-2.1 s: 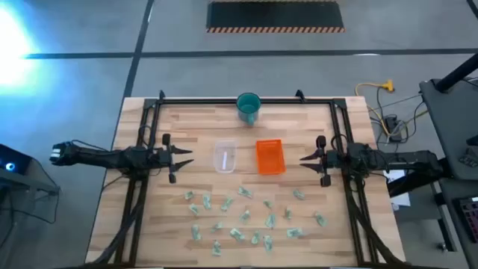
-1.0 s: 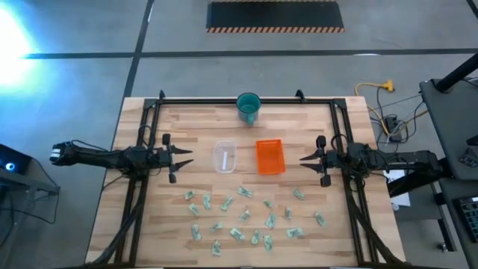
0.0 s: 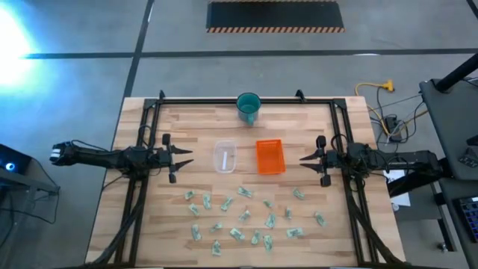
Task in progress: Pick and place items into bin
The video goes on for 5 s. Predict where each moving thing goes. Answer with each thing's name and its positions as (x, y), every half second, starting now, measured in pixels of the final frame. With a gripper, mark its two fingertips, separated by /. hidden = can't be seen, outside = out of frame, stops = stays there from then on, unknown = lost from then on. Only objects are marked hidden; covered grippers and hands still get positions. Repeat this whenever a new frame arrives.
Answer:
robot's left gripper: (193, 154)/(194, 160) (193, 154)/(194, 160) (193, 152)/(194, 158) (192, 146)/(193, 153) (191, 140)/(193, 147) (193, 144)/(194, 150) (197, 154)/(198, 161) (199, 160)/(198, 166) stops
robot's right gripper: (300, 164)/(299, 161) (300, 164)/(299, 161) (301, 162)/(300, 159) (301, 161)/(300, 158) (298, 173)/(298, 170) (294, 174)/(294, 171) (298, 183)/(298, 180) (300, 194)/(301, 188) (298, 197)/(301, 188) (299, 196)/(302, 189) (300, 193)/(300, 193)

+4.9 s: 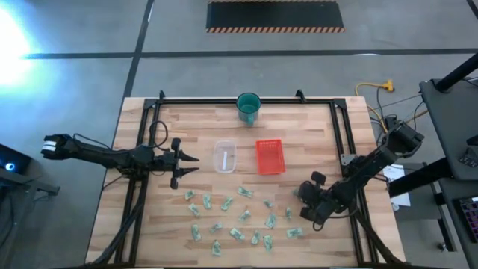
green wrapped candy: (298, 194) (297, 188) (285, 161) (274, 157) (268, 158) stops
robot's left gripper: (199, 160)/(199, 167) (199, 160)/(199, 167) (199, 159)/(199, 166) (200, 160)/(200, 167) (201, 167)/(201, 173) (199, 179)/(198, 185) (195, 188)/(194, 194) (191, 187)/(192, 193) (192, 191)/(192, 191) (208, 172)/(208, 172) (221, 155)/(221, 155)
robot's right gripper: (300, 193)/(300, 193) (295, 186)/(295, 186) (285, 162)/(285, 162) (275, 156)/(275, 156) (273, 158)/(275, 152) (274, 173)/(275, 166) (275, 177)/(276, 170) stops

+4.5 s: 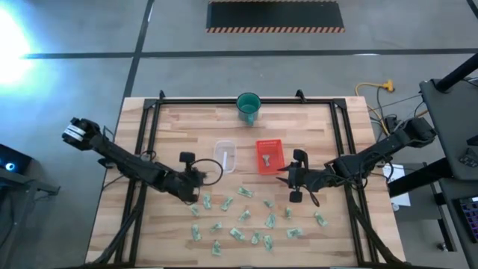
green wrapped candy: (288, 213) (288, 213) (288, 213) (288, 213) (288, 213) (288, 213) (288, 213) (288, 212) (285, 209) (283, 188) (276, 158)
robot's left gripper: (208, 172)/(208, 172) (221, 155)/(221, 155) (224, 153)/(225, 156) (220, 157)/(221, 164) stops
robot's right gripper: (276, 177)/(277, 171) (276, 176)/(277, 171) (276, 176)/(277, 171) (293, 198)/(293, 194) (295, 211)/(295, 207) (288, 225)/(288, 217) (288, 220)/(288, 214) (289, 217)/(289, 212) (287, 212)/(288, 212) (284, 189)/(284, 189) (276, 157)/(276, 157)

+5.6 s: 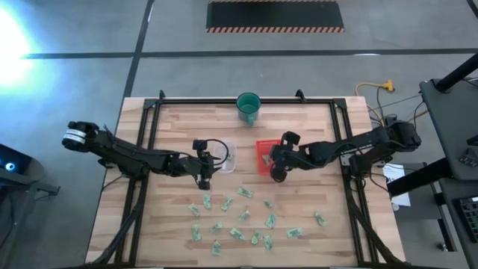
robot's left gripper: (220, 159)/(221, 166) (209, 175)/(209, 181) (207, 184)/(207, 191) (209, 191)/(208, 197) (209, 194)/(208, 200) (207, 198)/(207, 201) (207, 199)/(207, 199) (214, 185)/(214, 185) (210, 194)/(210, 195) (211, 190)/(209, 201) (212, 190)/(210, 202)
robot's right gripper: (272, 154)/(273, 152) (271, 163)/(273, 155) (271, 171)/(272, 165) stops

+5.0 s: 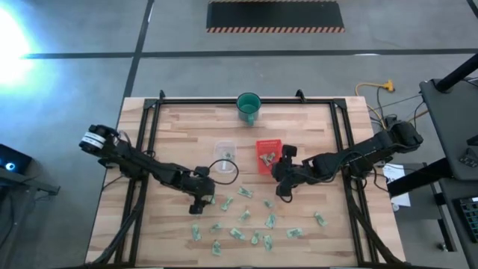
green wrapped candy: (211, 199) (211, 198) (209, 197) (211, 185) (216, 168) (223, 156) (222, 159) stops
robot's left gripper: (212, 190)/(210, 202) (210, 193)/(210, 199) (209, 195)/(208, 196) (211, 194)/(211, 195) (220, 164)/(220, 164) (224, 153)/(224, 153) (224, 149)/(225, 156) (220, 158)/(221, 165) stops
robot's right gripper: (271, 170)/(272, 166) (271, 170)/(272, 166) (271, 170)/(272, 166) (271, 170)/(272, 166) (271, 170)/(272, 166) (271, 170)/(272, 166) (271, 176)/(272, 172) (271, 194)/(271, 191) (270, 201)/(270, 196) (267, 206)/(267, 198) (266, 205)/(266, 197)

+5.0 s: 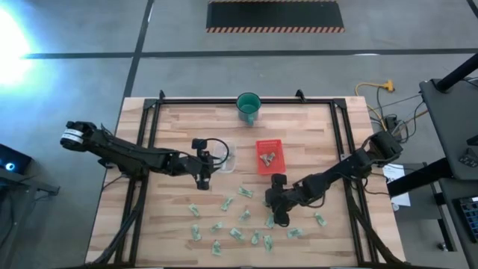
green wrapped candy: (268, 204) (268, 204) (268, 203) hidden hidden hidden hidden hidden (273, 161) stops
robot's left gripper: (219, 158)/(219, 166) (219, 158)/(219, 166) (219, 159)/(219, 166) (219, 158)/(219, 166) (219, 158)/(219, 166) (219, 158)/(219, 166) (219, 158)/(219, 166) (219, 158)/(219, 166) (217, 172)/(216, 179) (223, 188)/(223, 194) (223, 191)/(224, 197)
robot's right gripper: (266, 205)/(266, 197) (267, 205)/(266, 196) (266, 202)/(266, 197) (264, 200)/(264, 200) (262, 183)/(262, 183) (268, 160)/(268, 160) (272, 156)/(272, 156) (271, 159)/(273, 155) (272, 170)/(274, 163) (276, 185)/(277, 178) (276, 186)/(277, 179)

